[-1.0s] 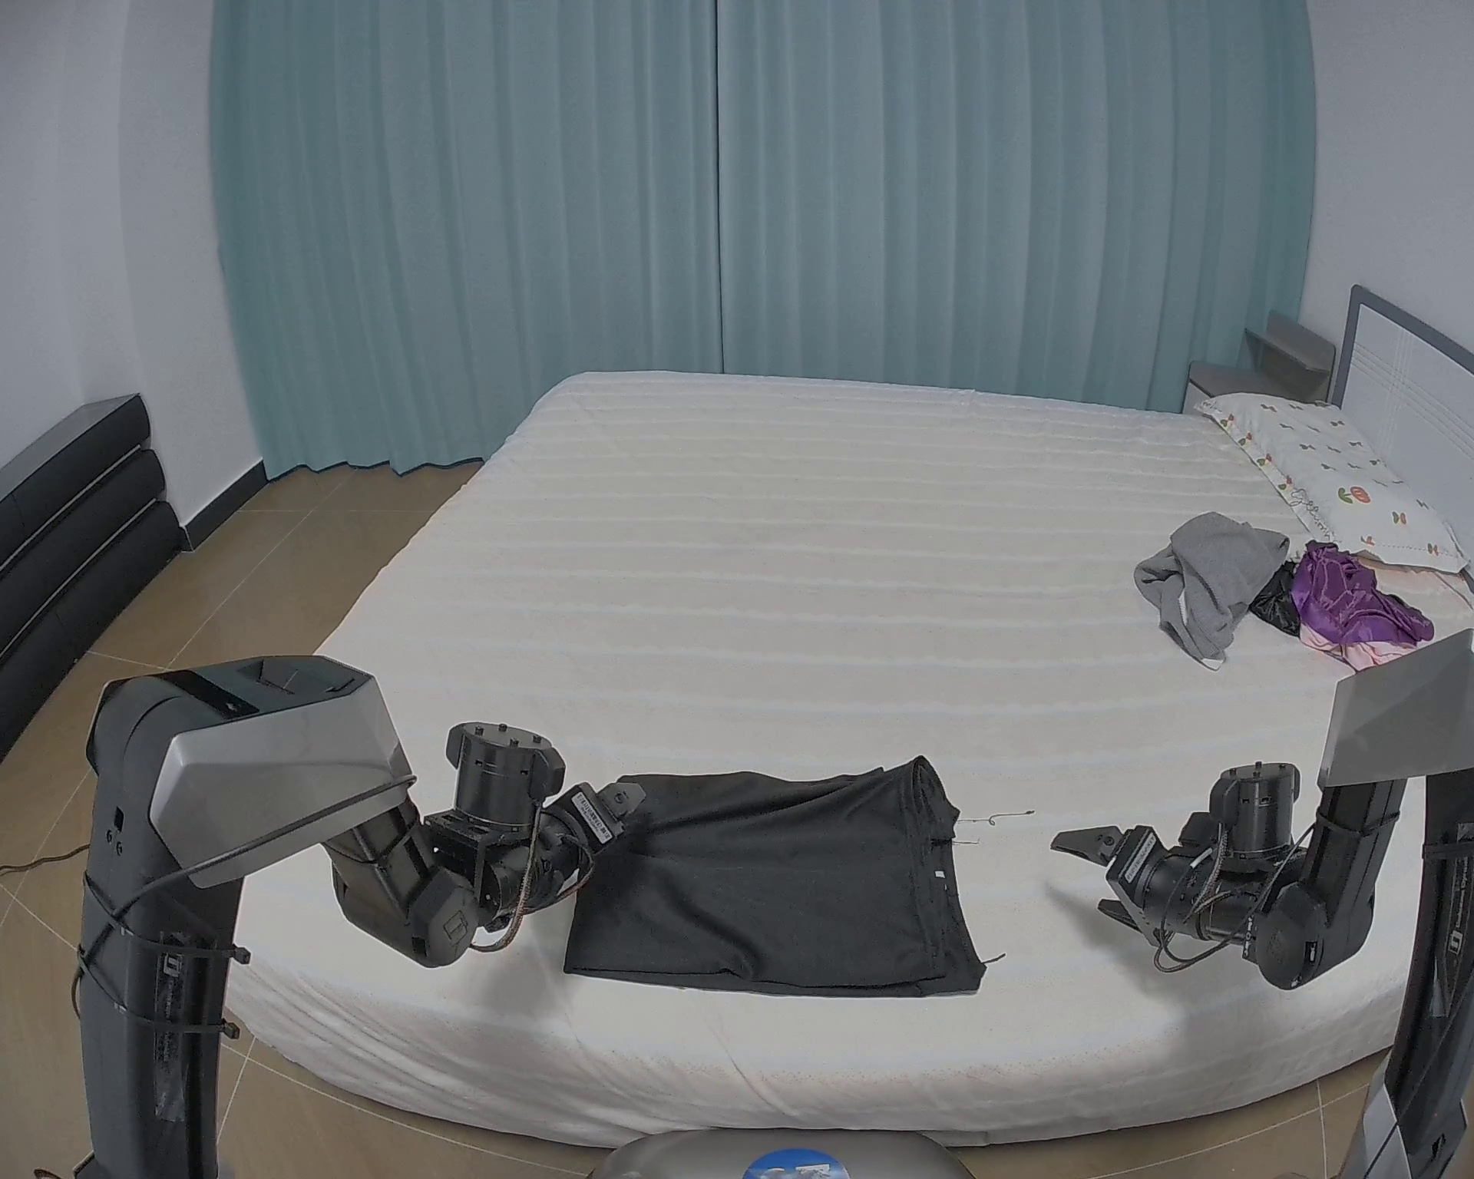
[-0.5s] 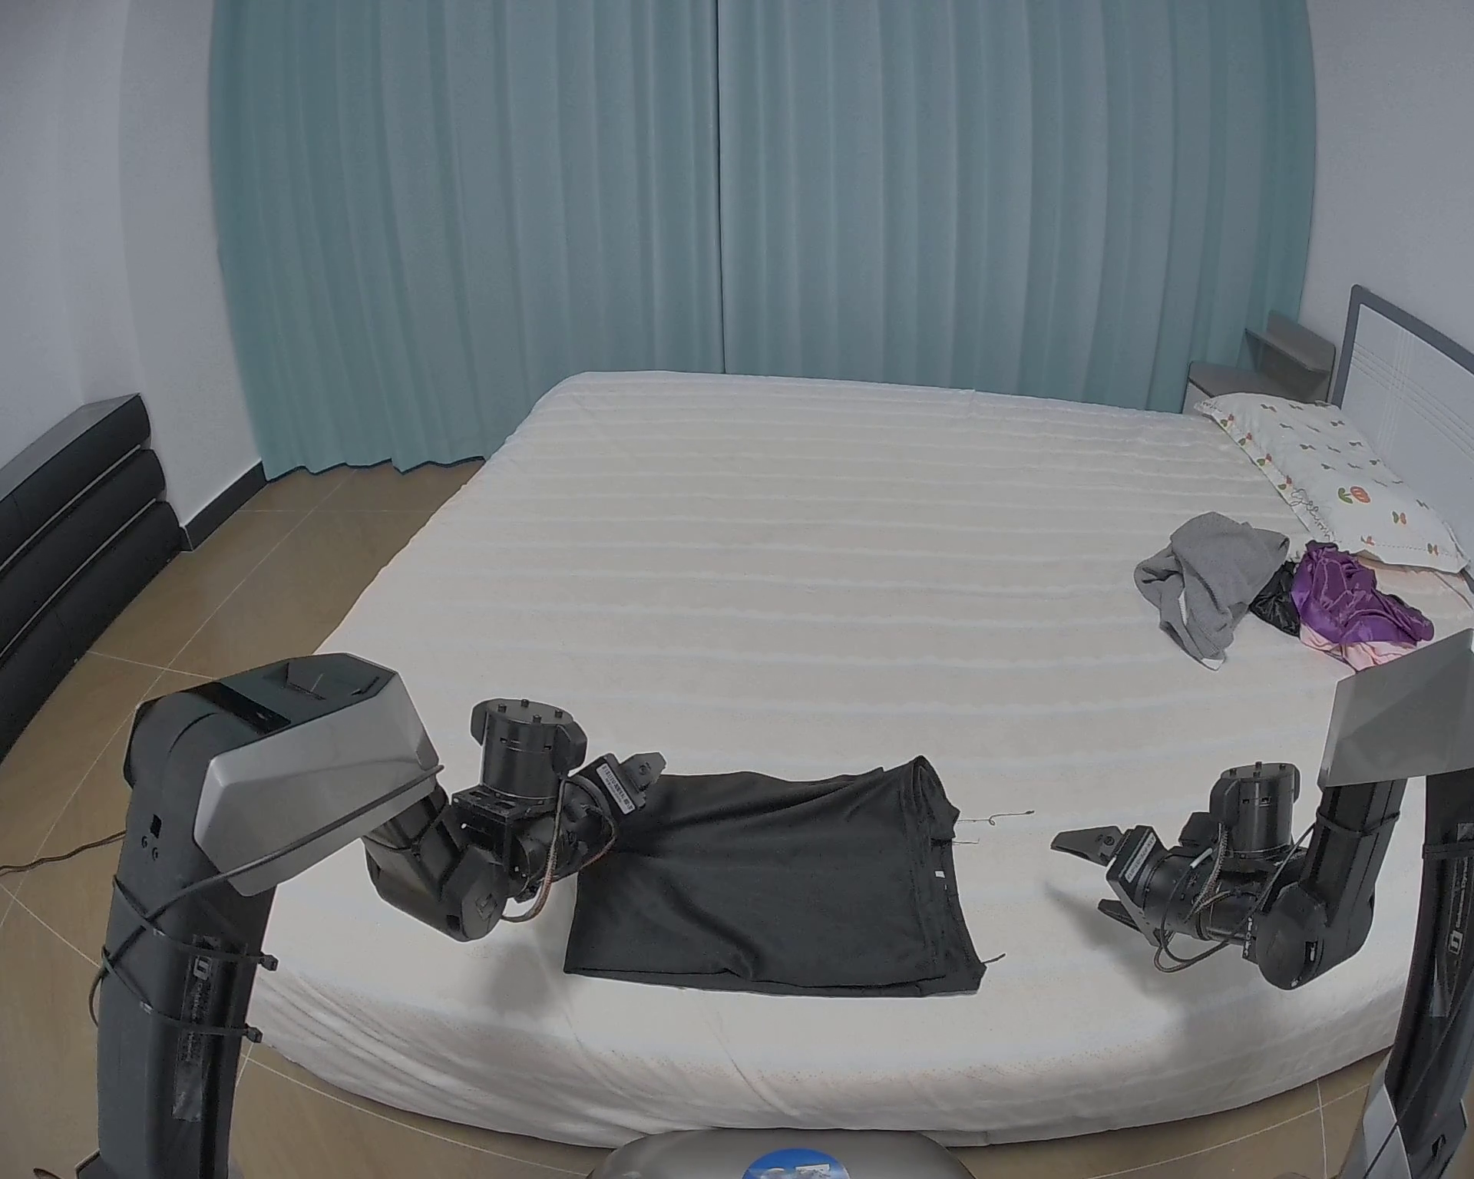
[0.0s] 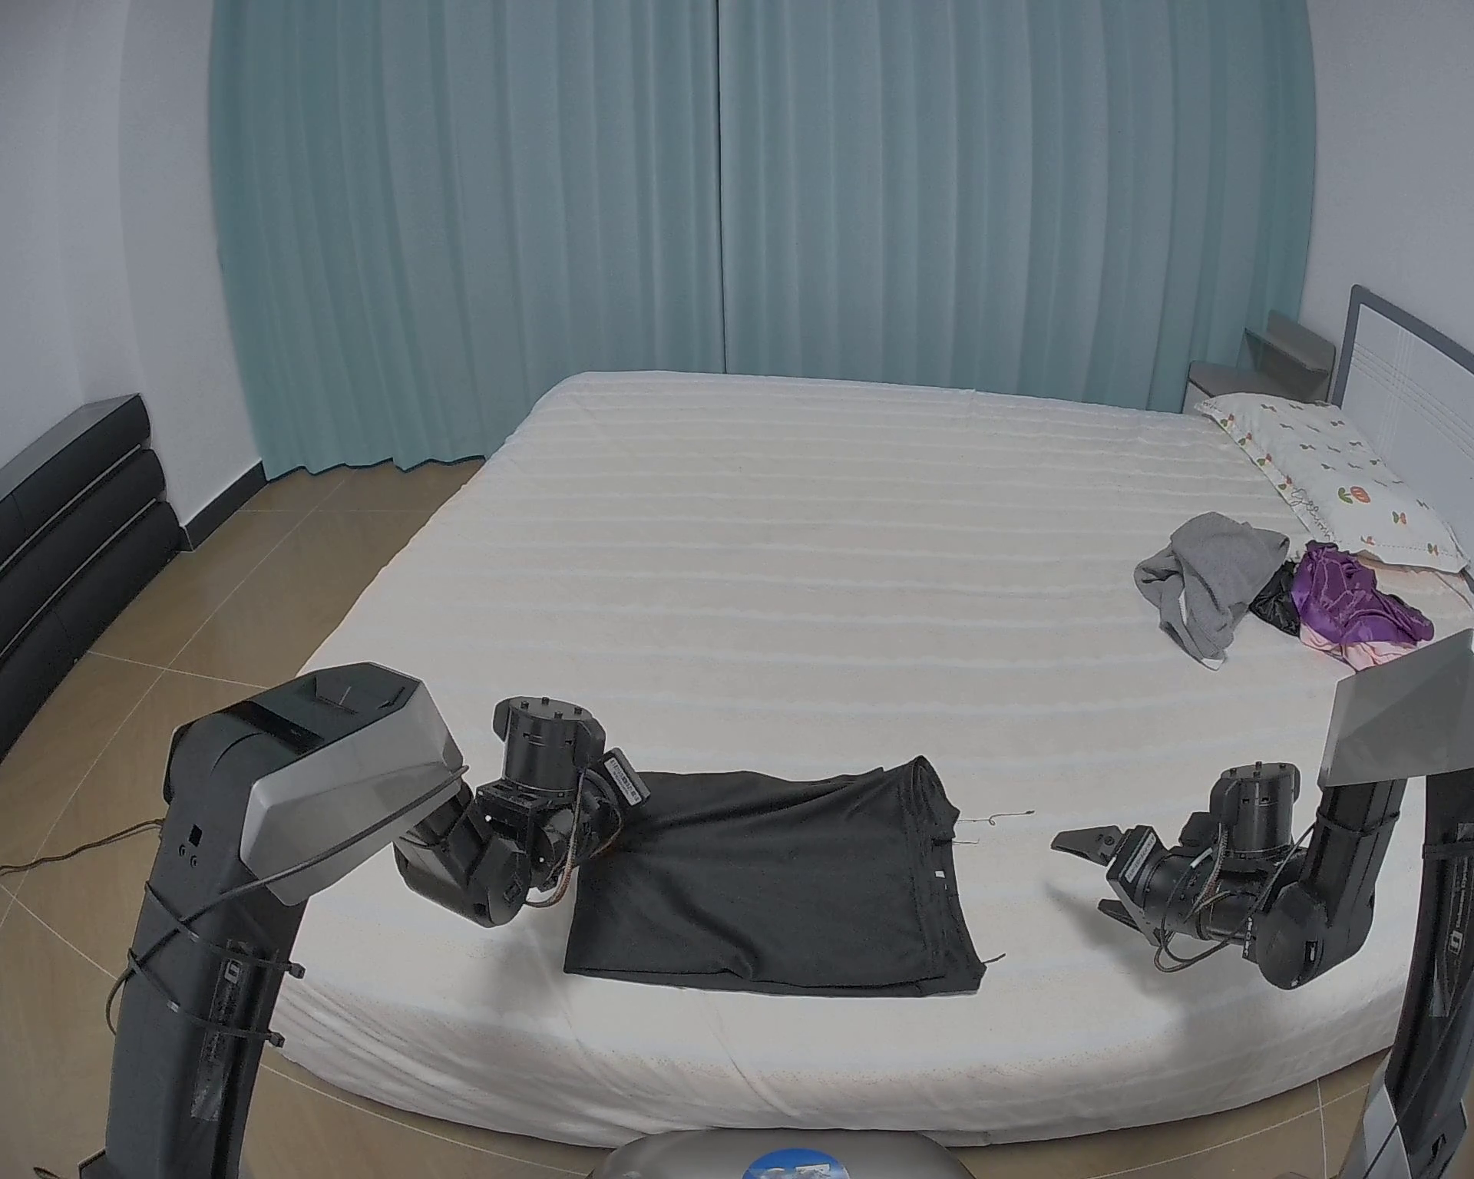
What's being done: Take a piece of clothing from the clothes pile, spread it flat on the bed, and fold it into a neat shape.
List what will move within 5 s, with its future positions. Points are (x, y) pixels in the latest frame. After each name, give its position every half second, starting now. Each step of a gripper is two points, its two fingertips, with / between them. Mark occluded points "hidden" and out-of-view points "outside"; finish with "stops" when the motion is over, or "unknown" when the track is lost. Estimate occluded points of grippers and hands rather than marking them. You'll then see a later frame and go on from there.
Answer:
black folded shorts: (776, 884) (764, 876) (745, 874) (719, 870) stops
robot's left gripper: (608, 783)/(615, 779) (580, 768)/(584, 765) (558, 775)/(562, 772) (531, 769)/(534, 766) (504, 794)/(553, 749) (478, 800)/(539, 730) (425, 786)/(486, 707) (335, 723)/(401, 636) (143, 701)/(215, 624) outside/(47, 776) outside
robot's right gripper: (1058, 843)/(1103, 904) (1057, 843)/(1103, 904) (1057, 843)/(1103, 905) (1057, 844)/(1103, 905) (1057, 844)/(1103, 905) (1057, 844)/(1103, 904) (1084, 807)/(1136, 866) (1197, 729)/(1250, 780) (1315, 770)/(1364, 791) (1348, 978)/(1409, 922) outside

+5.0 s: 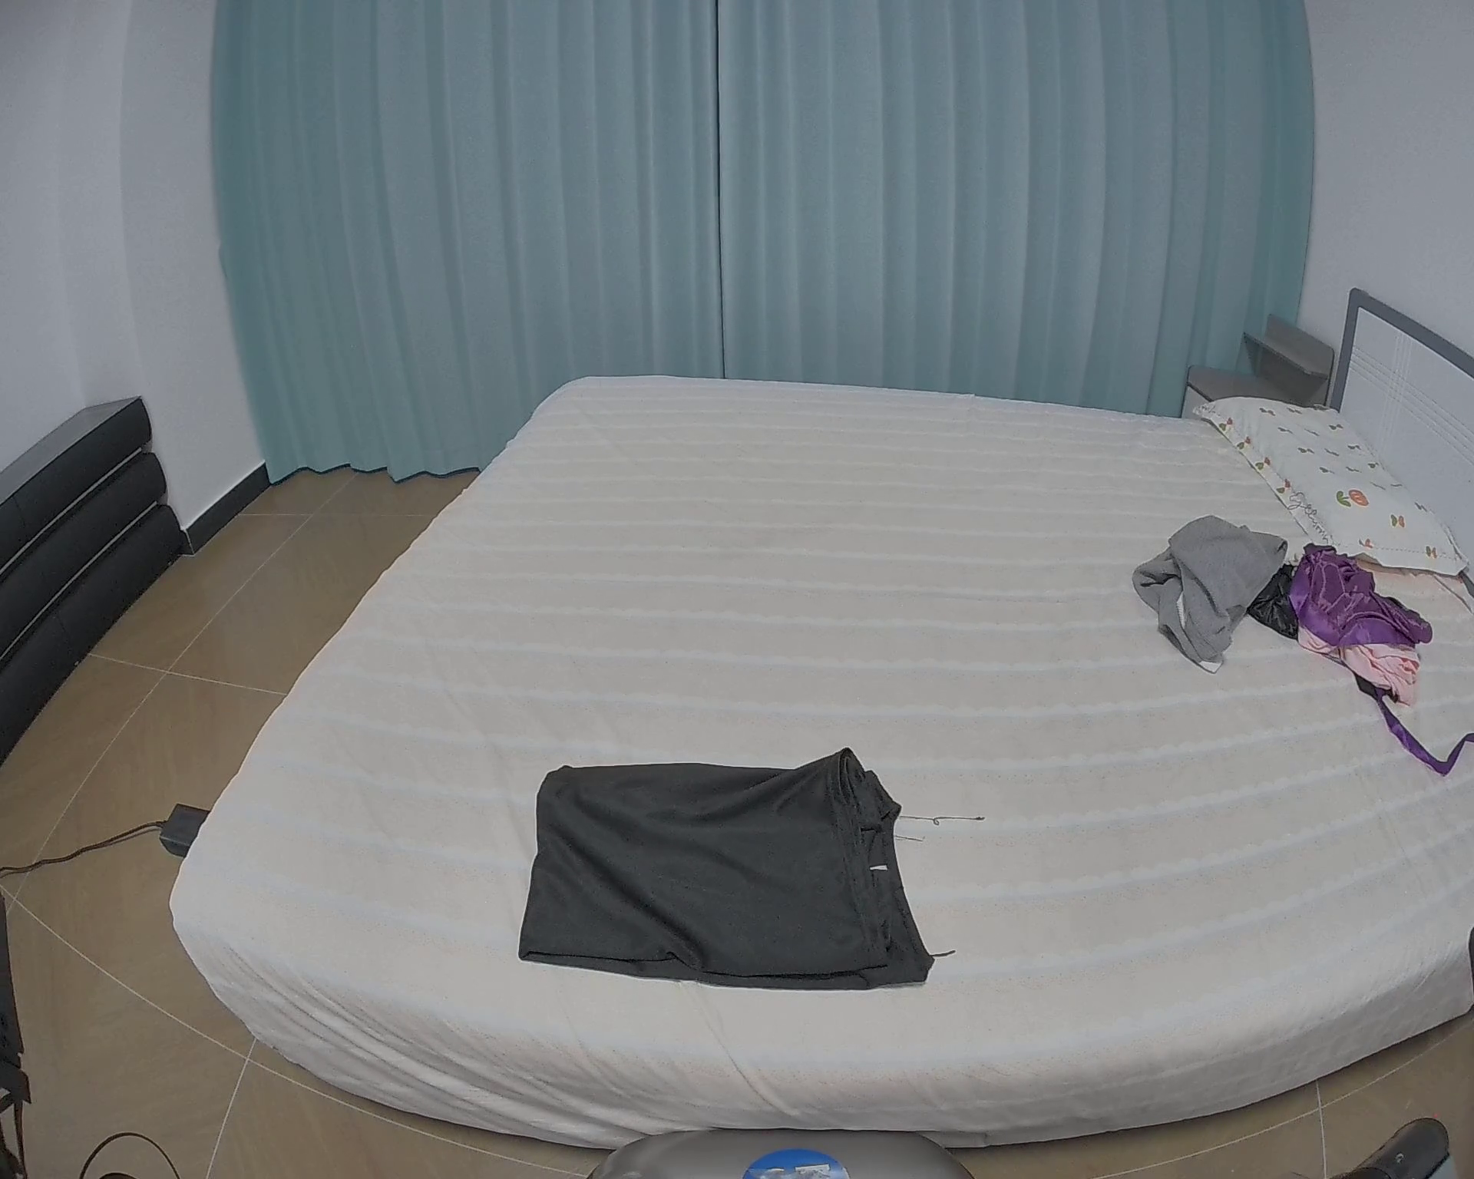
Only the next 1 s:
robot's left gripper: outside outside/(48, 941) (44, 961)/(141, 1010)
robot's right gripper: outside outside (1400, 975)/outside

